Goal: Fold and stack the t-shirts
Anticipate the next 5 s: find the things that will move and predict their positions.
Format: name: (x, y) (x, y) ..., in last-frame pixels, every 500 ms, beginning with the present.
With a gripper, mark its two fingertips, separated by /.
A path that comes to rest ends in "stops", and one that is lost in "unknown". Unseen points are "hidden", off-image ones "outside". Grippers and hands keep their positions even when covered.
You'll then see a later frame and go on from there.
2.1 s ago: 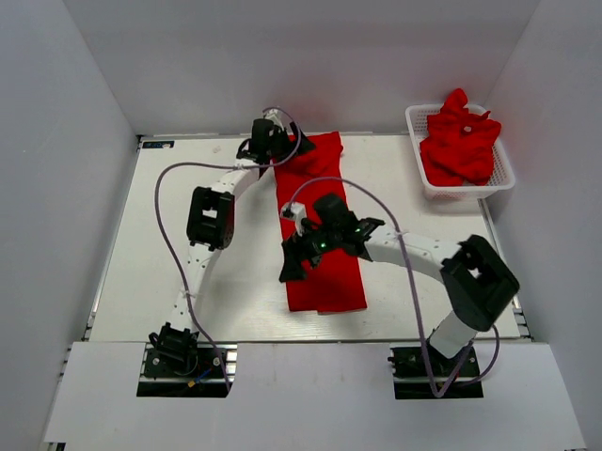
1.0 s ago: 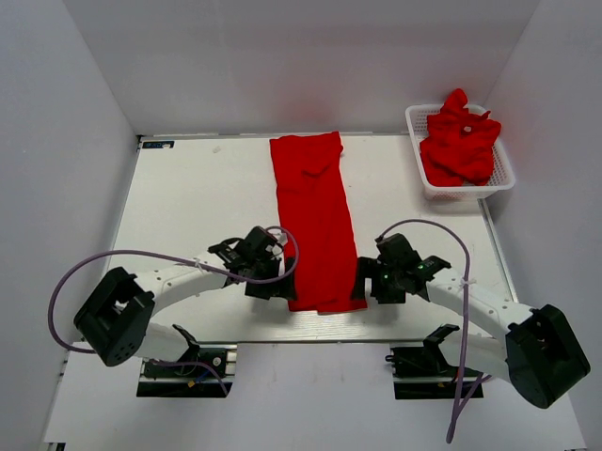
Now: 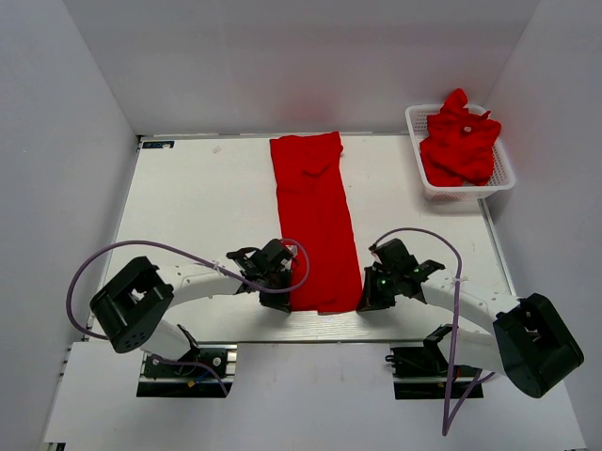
red t-shirt: (316, 222) (314, 211) (313, 199) (312, 192) (311, 188) (311, 187) (311, 187) (311, 187) (311, 187) (312, 195) (314, 222)
robot's left gripper: (289, 309)/(289, 309) (296, 281)/(296, 281) (284, 238)/(284, 238) (282, 203)/(282, 203) (279, 191)/(279, 191) (278, 196)/(278, 196) (257, 177)/(284, 170) (265, 229)/(291, 225) (279, 234)/(292, 233) (289, 238)/(289, 238) (290, 264)/(290, 264)
robot's right gripper: (358, 307)/(358, 307) (352, 272)/(352, 272) (349, 230)/(349, 230) (348, 201)/(348, 201) (345, 189)/(345, 189) (341, 189)/(341, 189) (330, 165)/(353, 168) (342, 215)/(365, 219) (343, 229)/(358, 232) (349, 239)/(349, 239) (364, 267)/(364, 267)

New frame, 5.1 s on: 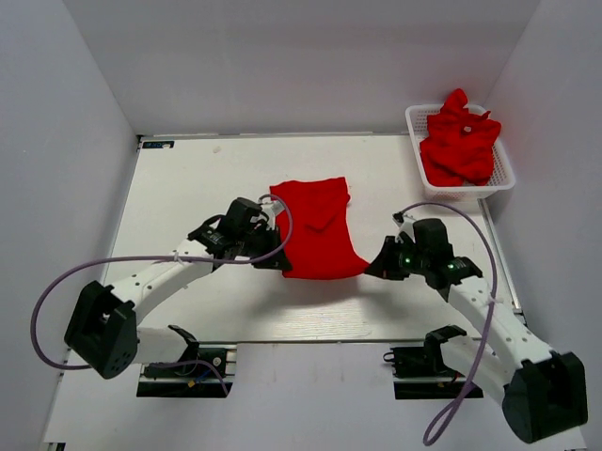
red t-shirt: (315, 229) (313, 220) (312, 217) (309, 214) (307, 210) (308, 202) (309, 201) (310, 201) (300, 199) (254, 189) (200, 164)
robot's left gripper: (290, 268)/(291, 268) (290, 234)/(290, 234) (277, 208)/(277, 208) (271, 197)/(272, 197) (273, 190)/(275, 189) (244, 154)/(269, 143) (269, 187)/(294, 183) (273, 198)/(291, 196) (284, 195)/(284, 195) (231, 175)/(231, 175) (178, 145)/(178, 145)
robot's right gripper: (367, 269)/(367, 269) (367, 236)/(367, 236) (356, 198)/(356, 198) (346, 183)/(346, 183) (342, 180)/(342, 180) (333, 141)/(355, 148) (335, 179)/(356, 183) (348, 191)/(372, 194) (380, 188)/(408, 193) (392, 193)/(422, 200) (392, 200)/(422, 206)

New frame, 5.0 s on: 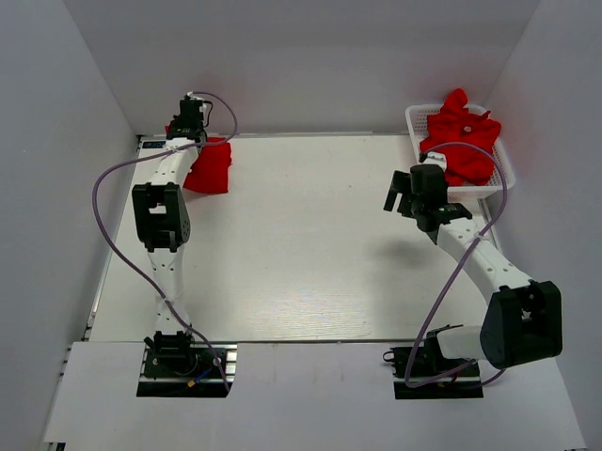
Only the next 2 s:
red t-shirt: (198, 163) (185, 162) (176, 163) stops
robot's left gripper: (176, 145)/(176, 145) (162, 145)/(162, 145) (137, 141)/(163, 147) (169, 126)/(201, 125) (249, 235)/(280, 239)
robot's right gripper: (392, 200)/(422, 206) (395, 204)/(425, 210) (396, 202)/(427, 209) (389, 204)/(419, 210) (378, 238)/(405, 243)

